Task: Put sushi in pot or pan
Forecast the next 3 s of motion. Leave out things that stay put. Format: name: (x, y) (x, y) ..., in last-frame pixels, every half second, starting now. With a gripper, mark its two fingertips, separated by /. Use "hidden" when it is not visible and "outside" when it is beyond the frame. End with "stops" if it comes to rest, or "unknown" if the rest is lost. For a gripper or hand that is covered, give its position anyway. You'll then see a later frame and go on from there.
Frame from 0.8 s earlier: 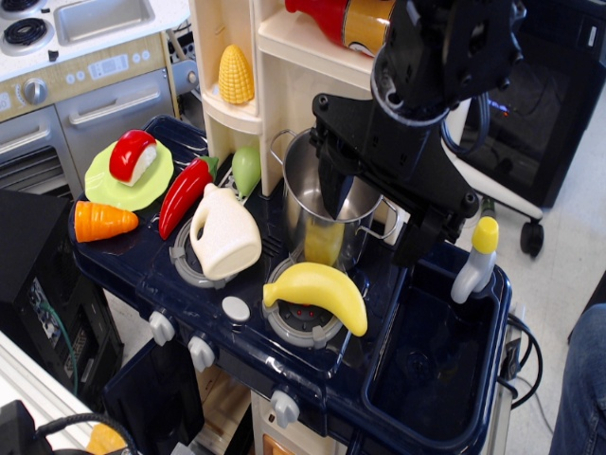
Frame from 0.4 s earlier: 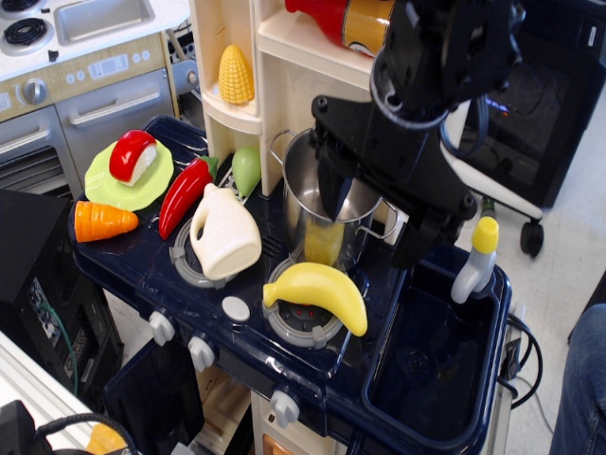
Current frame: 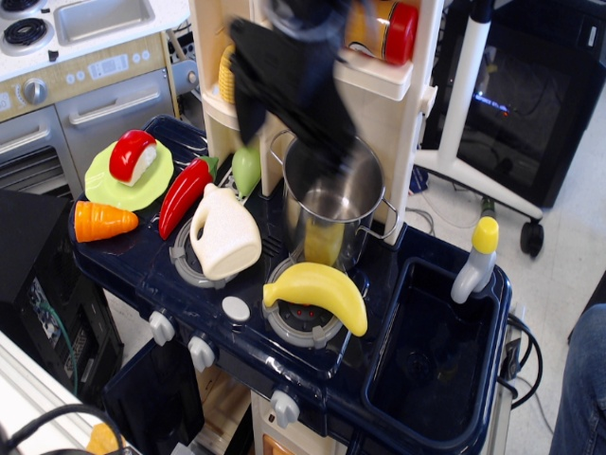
red and white toy sushi: (133, 157) (133, 157) (133, 157) (133, 157) (131, 157) (133, 133) (170, 105)
black robot gripper: (246, 142)/(328, 173) (194, 137)/(260, 168) (143, 133)/(192, 162) (101, 133)/(138, 161) (111, 149)/(140, 172) (117, 129)/(146, 155) (157, 101)/(184, 133)

